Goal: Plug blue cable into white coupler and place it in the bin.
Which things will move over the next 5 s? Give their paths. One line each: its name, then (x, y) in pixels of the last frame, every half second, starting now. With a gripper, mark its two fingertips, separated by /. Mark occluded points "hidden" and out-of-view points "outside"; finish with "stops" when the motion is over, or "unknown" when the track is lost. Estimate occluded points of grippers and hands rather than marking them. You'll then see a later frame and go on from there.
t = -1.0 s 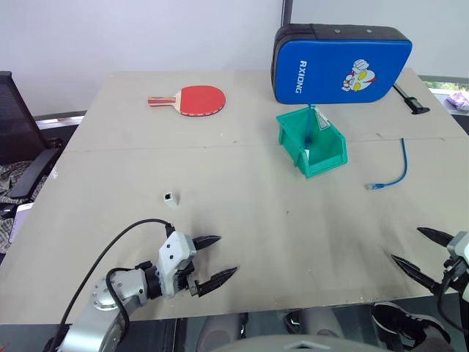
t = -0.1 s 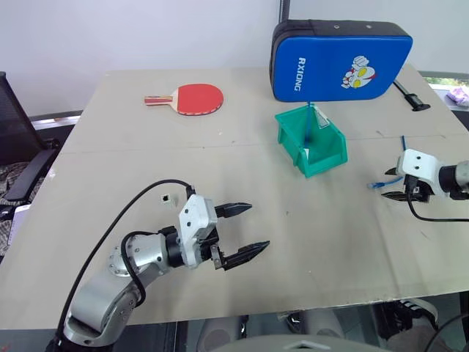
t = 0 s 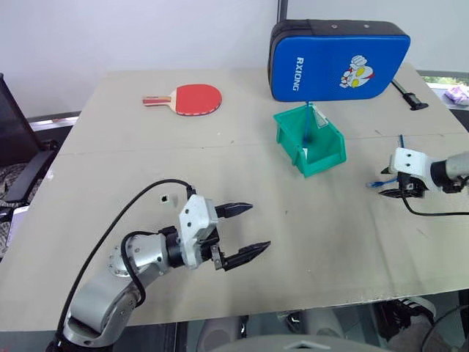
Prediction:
blue network cable: (396, 171) (371, 184) (345, 197) (329, 205) (327, 205) (322, 195) (320, 182) (335, 174) (331, 177) (335, 175) (336, 175)
left gripper: (254, 206)/(271, 241) (257, 204)/(273, 237) (261, 202)/(274, 233) (273, 202)/(282, 230) (283, 212)/(287, 223) (288, 204)/(289, 208) (289, 191)/(289, 195) (289, 190)/(290, 194) (273, 185)/(281, 200) (219, 183)/(229, 196) (178, 191)/(186, 203)
right gripper: (380, 172)/(377, 193) (353, 181)/(349, 207) (326, 190)/(321, 221) (329, 201)/(318, 236) (344, 217)/(323, 246) (327, 211)/(308, 228) (296, 186)/(290, 193) (291, 183)/(287, 186) (291, 183)/(287, 187) (295, 182)/(291, 186) (296, 182)/(293, 186)

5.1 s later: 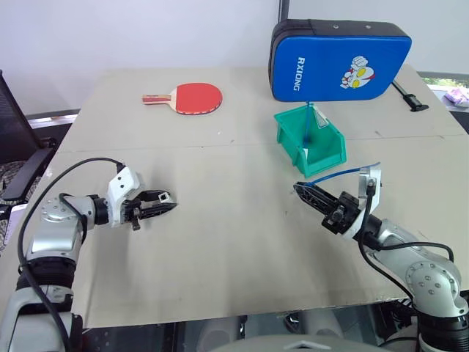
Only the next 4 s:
blue network cable: (336, 175) (323, 166) (305, 156) (294, 157) (285, 158) (281, 160) (282, 164) (306, 150) (318, 133)
white coupler: (166, 198) (213, 200) (270, 202) (268, 203) (267, 205) (267, 205) (269, 209) (288, 191) (306, 164)
left gripper: (170, 193)/(177, 204) (219, 197)/(224, 207) (274, 199)/(278, 212) (274, 201)/(278, 214) (274, 202)/(278, 216) (273, 203)/(278, 216) (277, 195)/(281, 225) (253, 189)/(265, 216) (238, 175)/(258, 199)
right gripper: (297, 182)/(293, 186) (286, 186)/(284, 191) (273, 191)/(271, 198) (268, 194)/(267, 202) (267, 197)/(267, 205) (267, 198)/(266, 207) (267, 202)/(265, 210) (294, 170)/(286, 181) (324, 129)/(308, 144)

